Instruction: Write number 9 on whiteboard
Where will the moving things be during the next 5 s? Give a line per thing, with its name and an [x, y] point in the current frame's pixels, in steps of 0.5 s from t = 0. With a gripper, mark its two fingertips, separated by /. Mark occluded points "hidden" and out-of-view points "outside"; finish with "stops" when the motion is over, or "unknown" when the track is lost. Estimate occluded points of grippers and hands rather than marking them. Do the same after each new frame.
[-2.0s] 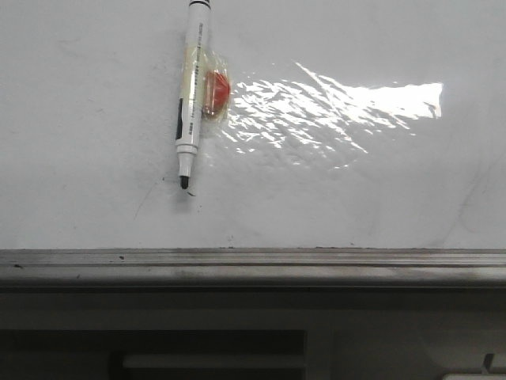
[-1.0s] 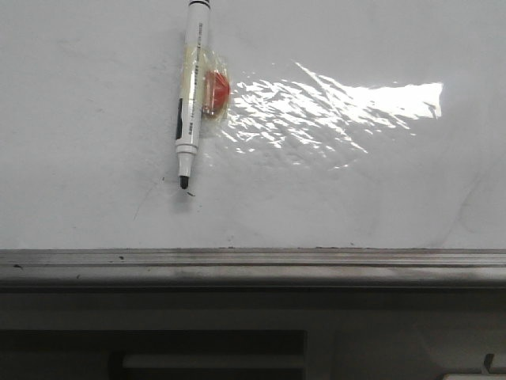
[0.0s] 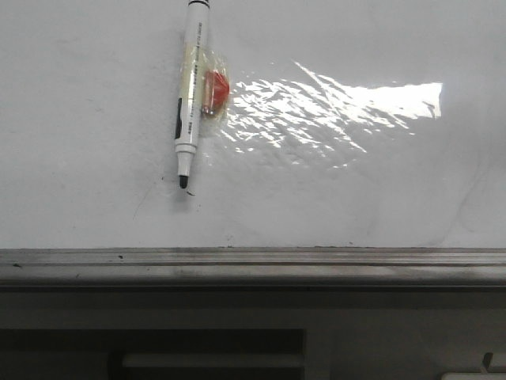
white marker with taped red magnet: [195, 92] [195, 92] [195, 92] [220, 71] [220, 81] [254, 72] [324, 45] [394, 17] [394, 10] [376, 8] [366, 6]
left gripper: outside [106, 92]/[58, 123] [204, 143]/[152, 160] [180, 164]/[162, 145] [149, 195]/[151, 156] [136, 208]/[144, 162] outside outside outside outside outside
right gripper: outside outside outside outside [206, 11]/[277, 22] [150, 5]/[241, 8] outside outside outside outside outside

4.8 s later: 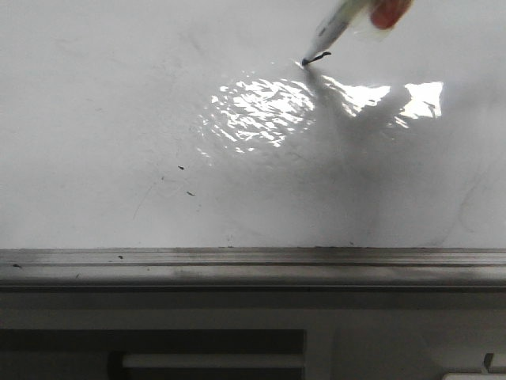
white marker with taped red magnet: [365, 6] [368, 5] [371, 4] [433, 170] [386, 42] [324, 28] [271, 51] [246, 71] [226, 71] [202, 57] [193, 74]
left gripper: outside outside outside outside outside [202, 196]/[209, 127] [218, 175]/[206, 105] [220, 180]/[198, 101] [215, 155]/[189, 101] [216, 94]/[180, 92] [208, 103]/[176, 112]
right gripper: outside outside outside [394, 67]/[383, 152] outside [257, 8]/[296, 4] [218, 28]/[261, 16] [178, 45]/[228, 28] outside outside outside

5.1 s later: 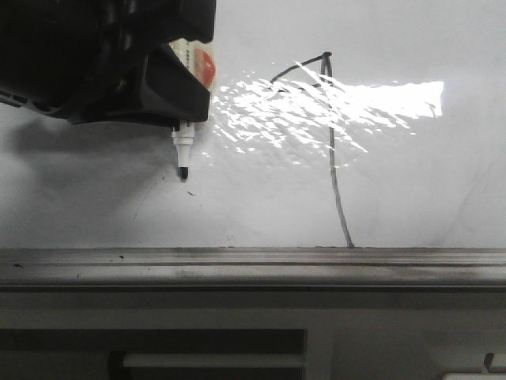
white marker with taped red magnet: [191, 79] [200, 92] [202, 104] [204, 111] stops
left gripper: [206, 108]/[176, 117] [219, 118]/[187, 127] [179, 46]/[135, 63] outside outside outside outside outside outside outside outside

